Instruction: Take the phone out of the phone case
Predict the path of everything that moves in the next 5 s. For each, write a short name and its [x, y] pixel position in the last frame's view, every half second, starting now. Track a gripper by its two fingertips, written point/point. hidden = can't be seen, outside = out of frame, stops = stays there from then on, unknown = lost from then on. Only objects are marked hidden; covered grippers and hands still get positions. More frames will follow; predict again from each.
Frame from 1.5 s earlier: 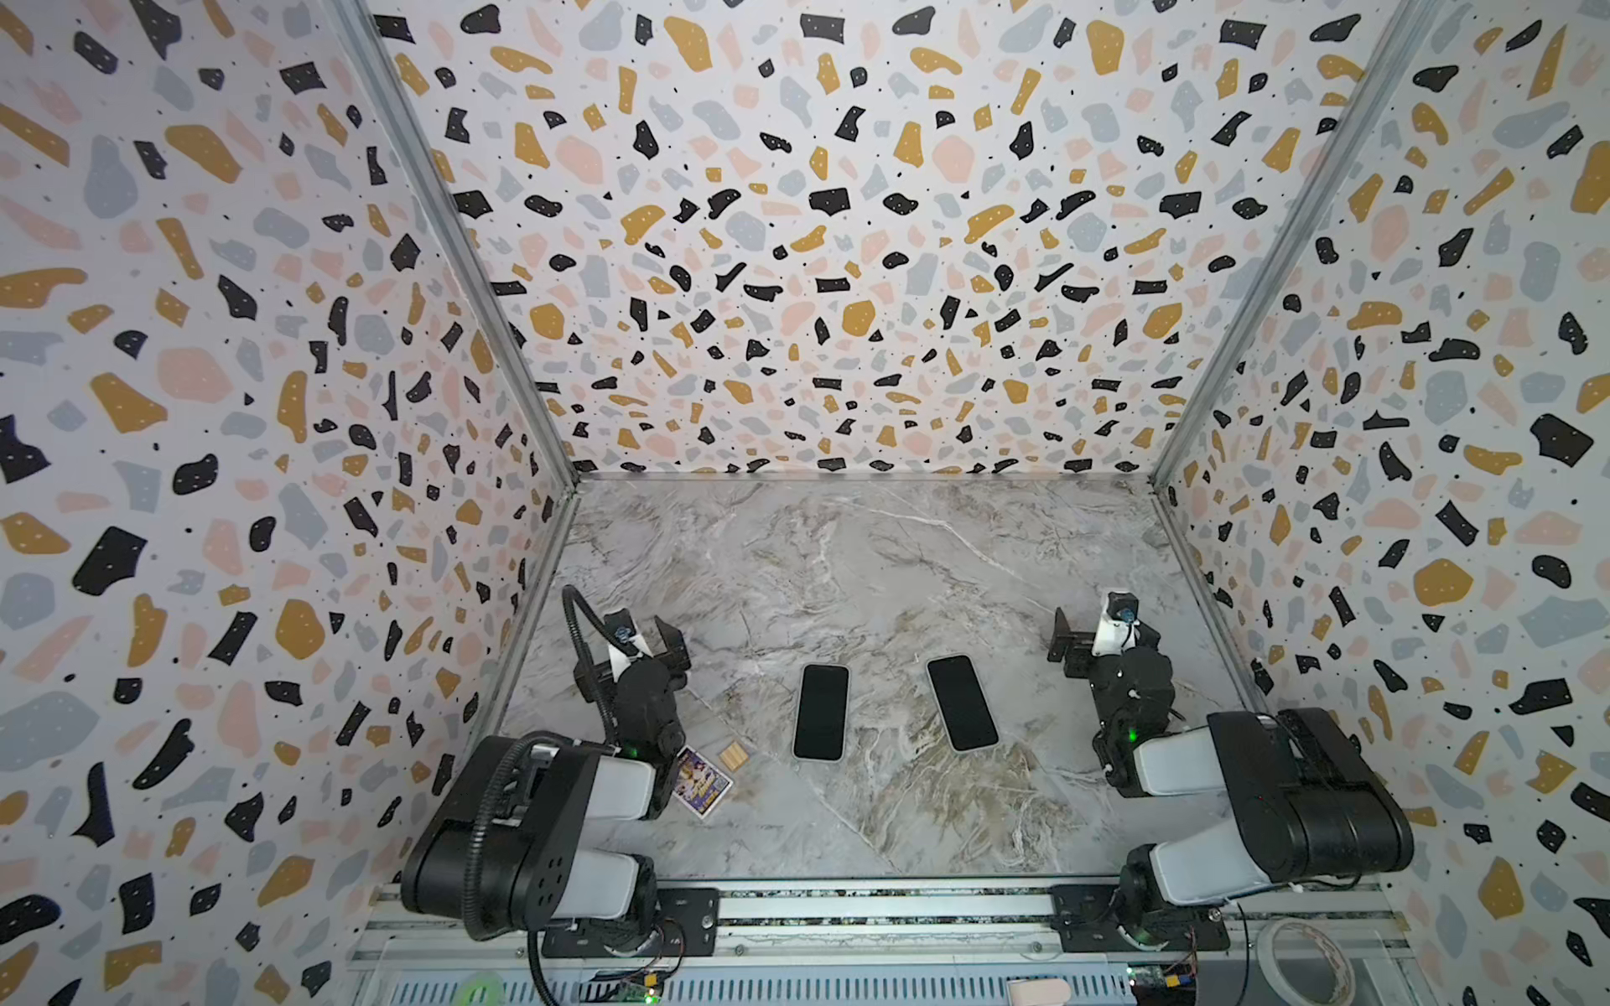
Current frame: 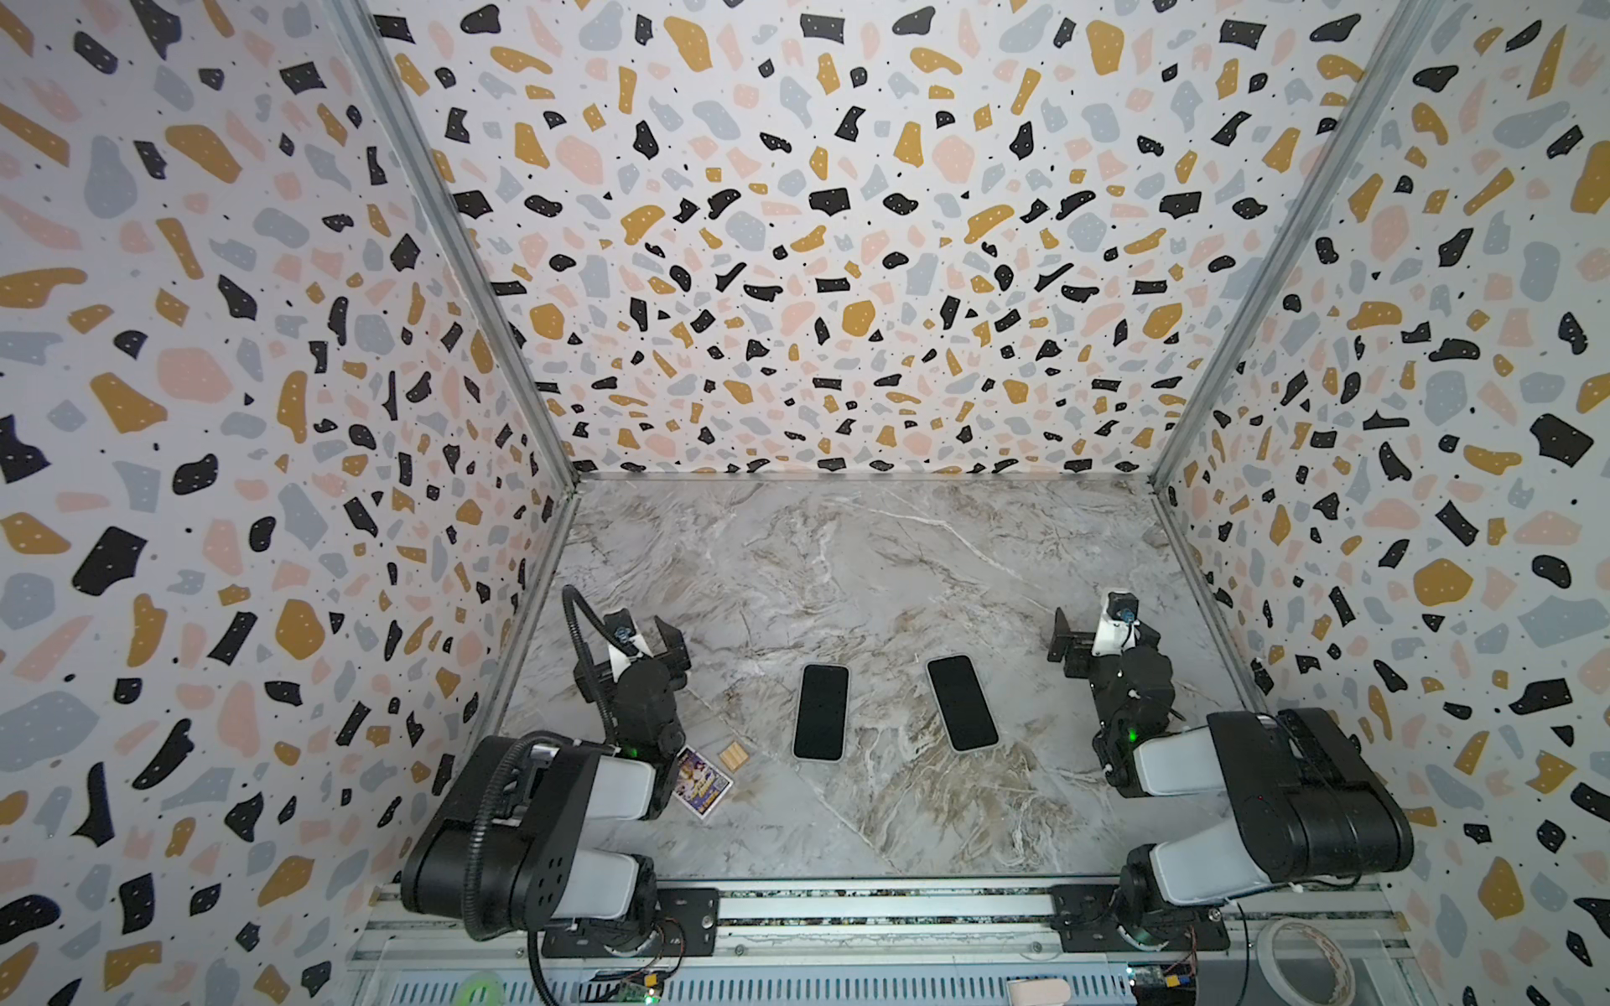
robot's left gripper: [586, 648]/[653, 623] [578, 591]/[650, 561] [638, 634]/[703, 609] [687, 680]/[745, 664] [770, 704]/[808, 692] [783, 718]/[821, 707] [800, 718]/[836, 708] [807, 728]/[838, 713] [814, 722]/[840, 703] stops
robot's right gripper: [1059, 611]/[1123, 614] [1039, 583]/[1110, 582] [964, 628]/[1007, 611] [824, 698]/[859, 688] [847, 719]/[869, 721] [836, 742]/[858, 745] [831, 728]/[852, 732] [835, 712]/[855, 717] [838, 706]/[857, 710] stops

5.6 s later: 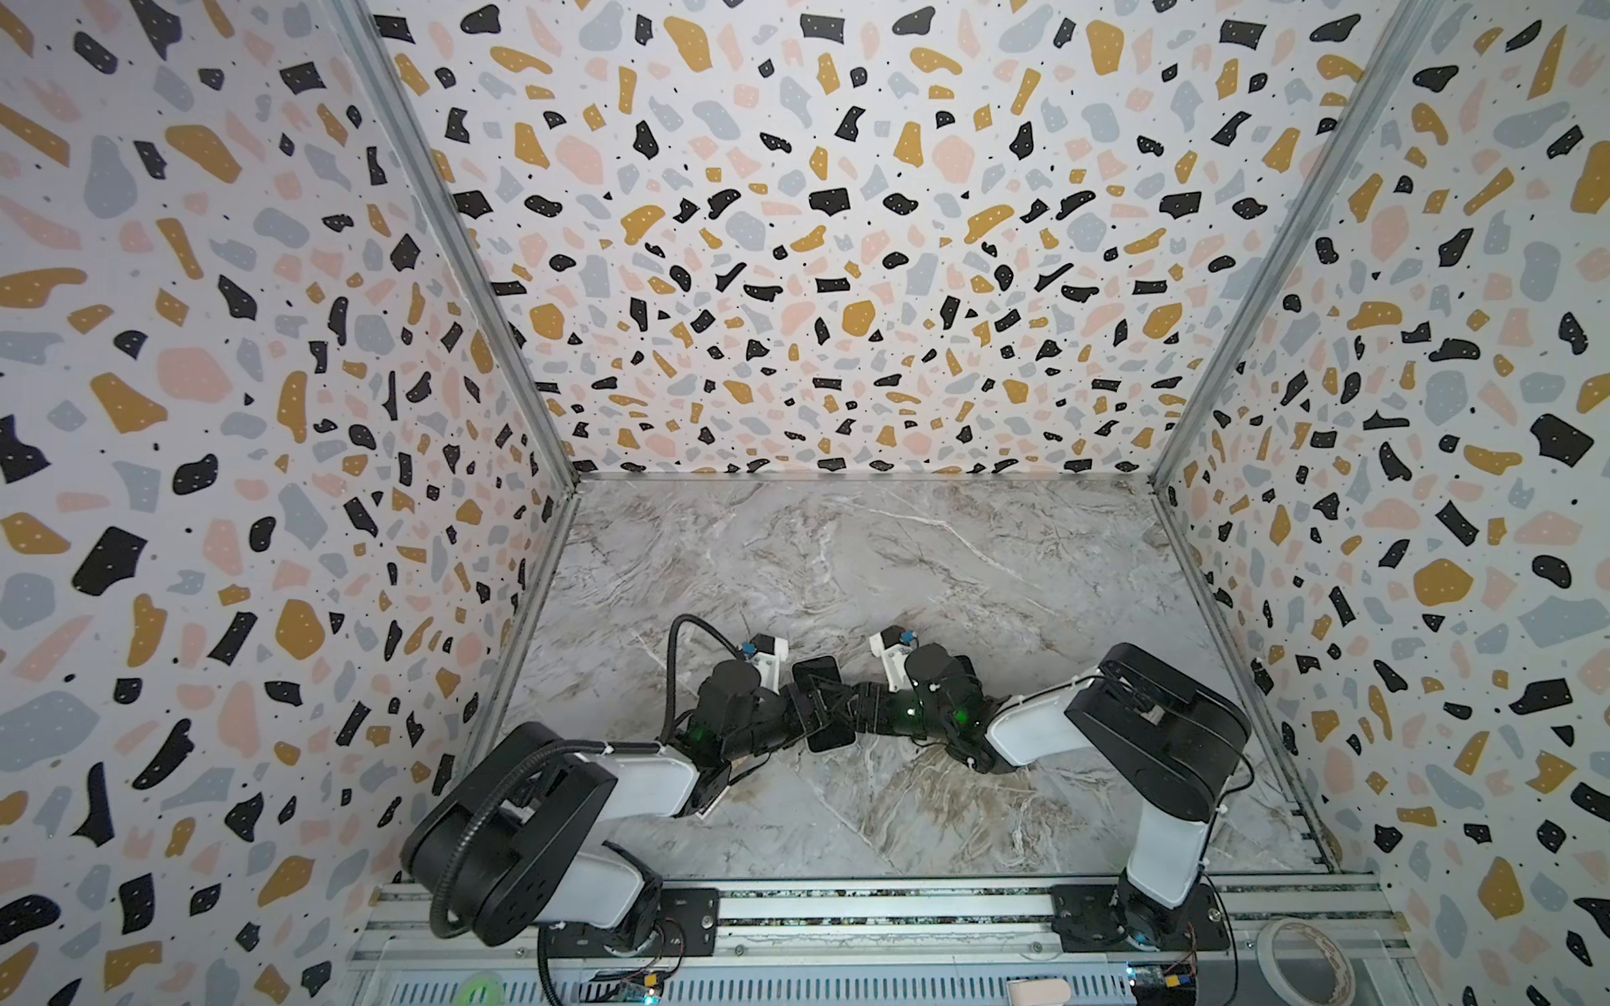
black phone in white case: [823, 704] [823, 704] [827, 702] [826, 696] [823, 692] [823, 689] [828, 682] [829, 649] [830, 583] [828, 556] [824, 563]
robot's left gripper: [821, 710]/[849, 693] [784, 696]/[827, 679] [800, 692]/[843, 679] [809, 697]/[850, 682] [814, 697]/[850, 679] [811, 694]/[835, 684] [824, 685]/[829, 683] [826, 655]/[830, 653] [824, 574]/[825, 571] [816, 548]/[816, 547] [815, 572]/[815, 571]
robot's right gripper: [827, 707]/[849, 709] [827, 709]/[851, 712] [829, 716]/[854, 717] [827, 709]/[849, 710] [826, 704]/[847, 706] [827, 703]/[848, 705] [829, 703]/[849, 704] [840, 695]/[870, 694] [888, 660]/[909, 641] [866, 687]/[878, 656] [834, 658]/[842, 629]

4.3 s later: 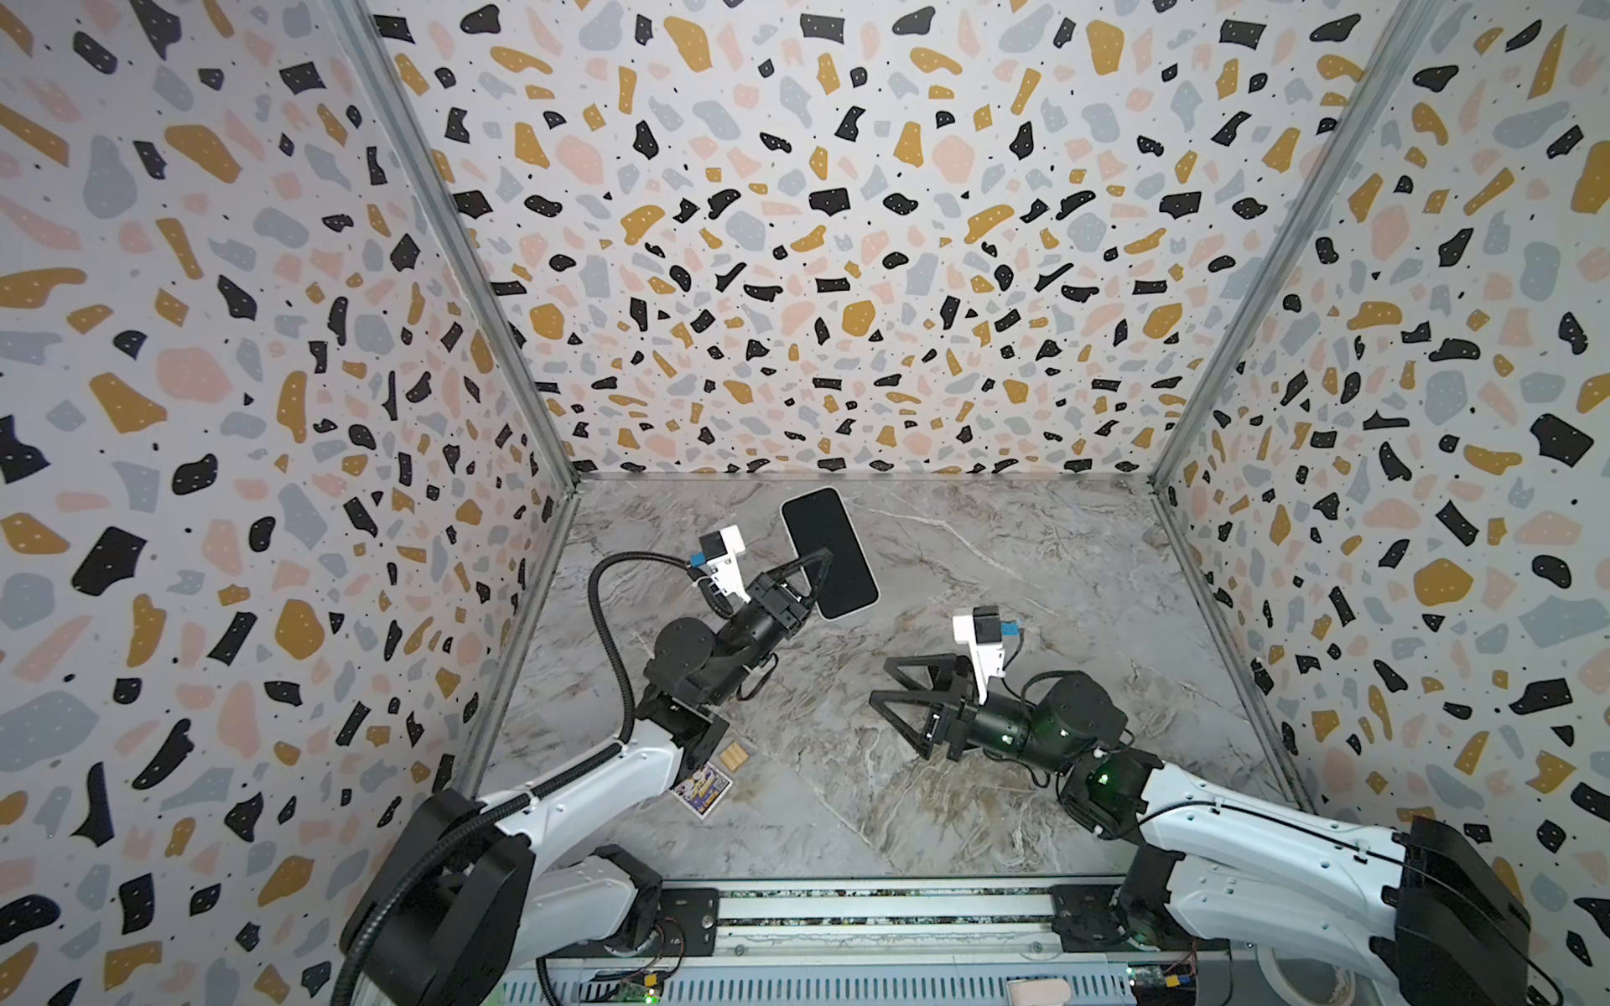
robot's right gripper: [874, 693]/[887, 662] [846, 675]/[858, 646] [824, 650]/[829, 629] [822, 648]/[824, 635] [827, 644]/[827, 639] [823, 649]/[824, 644] [823, 651]/[825, 645] [820, 656]/[823, 650] [836, 682]/[849, 660] [857, 693]/[867, 651] [839, 671]/[845, 637]

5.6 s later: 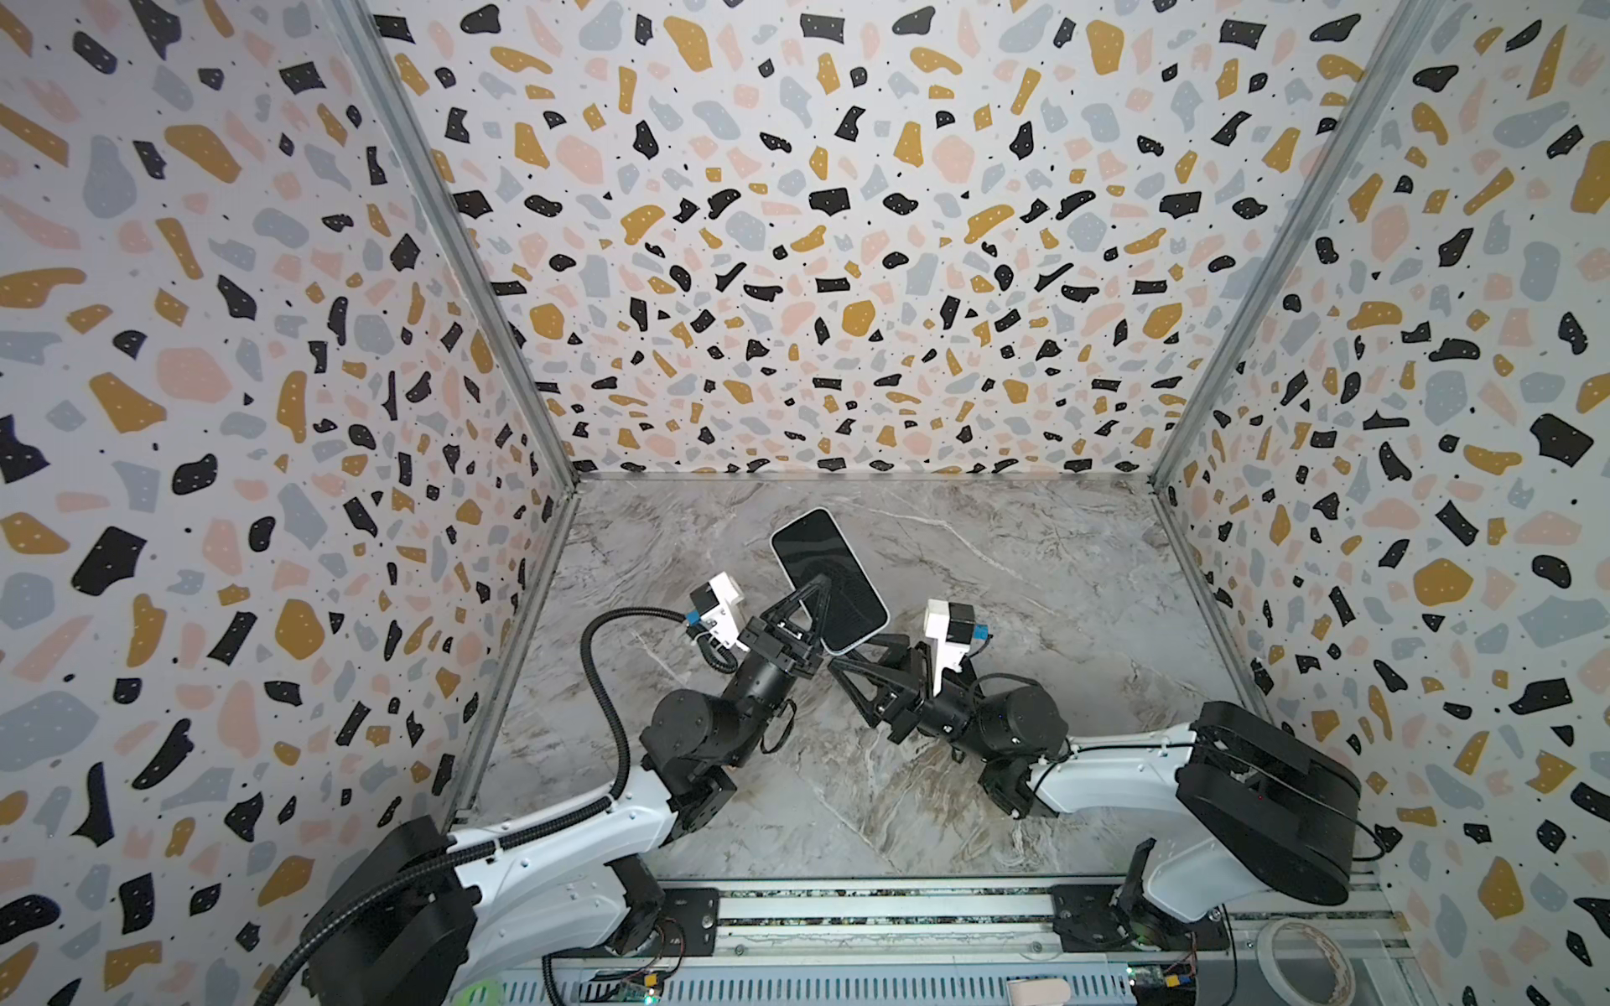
robot's right gripper: [833, 660]/[837, 635] [832, 651]/[833, 639] [830, 651]/[831, 643] [828, 645]/[830, 636] [827, 635]/[830, 626] [822, 631]/[826, 622] [821, 631]/[824, 623] [823, 624]/[827, 619] [863, 652]/[883, 633] [933, 652]/[947, 618] [923, 641]/[910, 615]

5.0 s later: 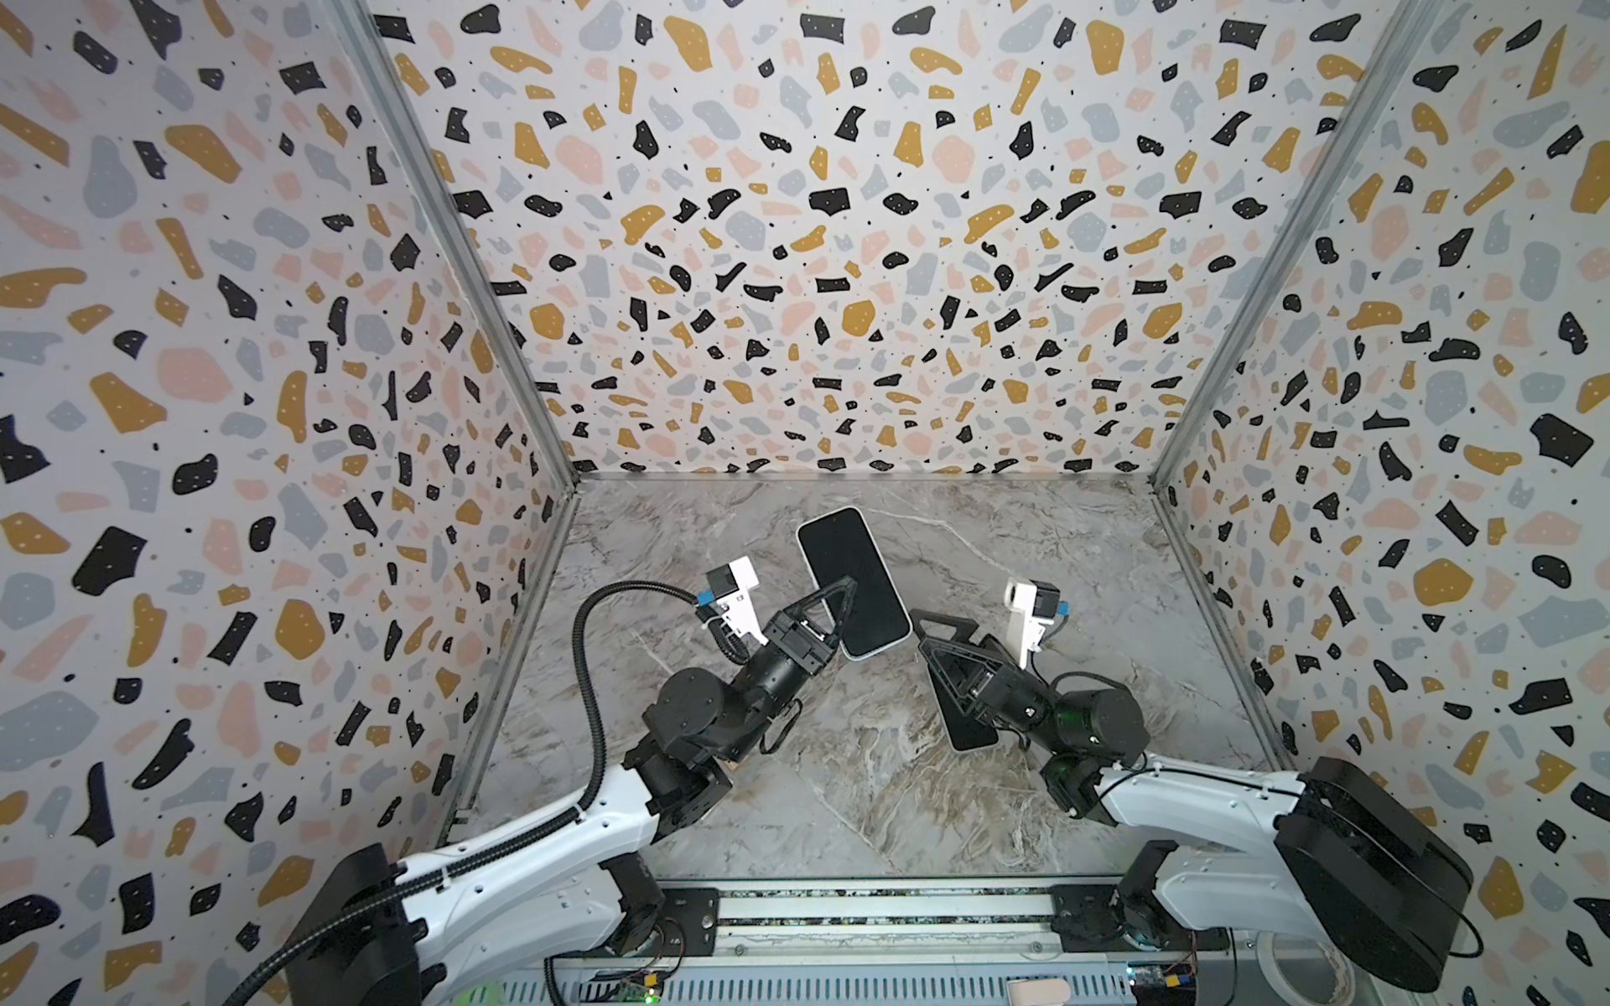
robot's right gripper: [923, 641]/[910, 615] [898, 621]/[891, 612] [889, 613]/[886, 611] [892, 618]/[891, 617] [893, 625]/[892, 624] [911, 638]/[901, 626] [878, 682]/[873, 658] [876, 668]/[873, 648] stops

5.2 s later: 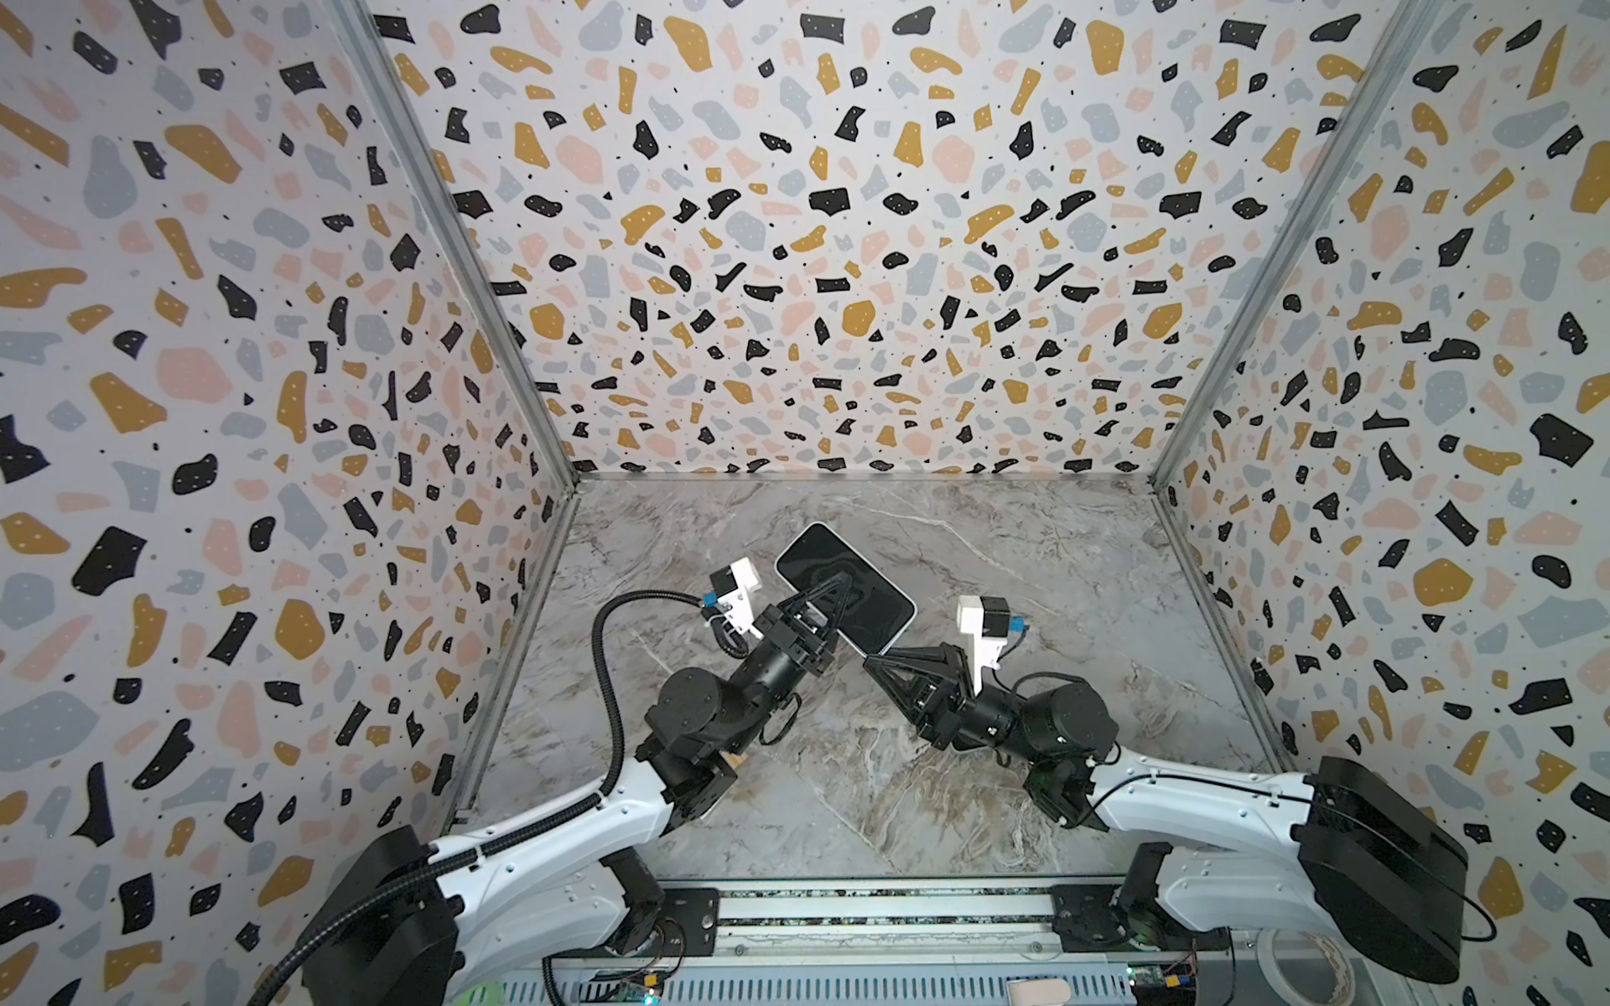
black phone in white case: [845, 589] [850, 591] [850, 581] [865, 591] [874, 597] [902, 602] [906, 603] [907, 598] [915, 593] [919, 587] [921, 581]
robot's left gripper: [850, 579]/[849, 577] [856, 581]/[855, 578] [857, 572]/[856, 569] [871, 581]/[870, 578] [873, 584]/[873, 581] [906, 591]/[907, 589] [910, 591]/[911, 590] [911, 586]/[912, 585] [921, 581]/[920, 579] [925, 576]/[923, 573] [929, 569]/[927, 566]
robot's right gripper: [866, 661]/[866, 655] [868, 660]/[870, 652] [865, 649]/[869, 642] [869, 641]/[871, 639] [936, 695]/[954, 661] [973, 661]/[968, 634] [962, 656]/[955, 641] [962, 650]/[960, 646] [966, 648]/[964, 644] [966, 643]/[964, 638] [970, 630]/[969, 625]

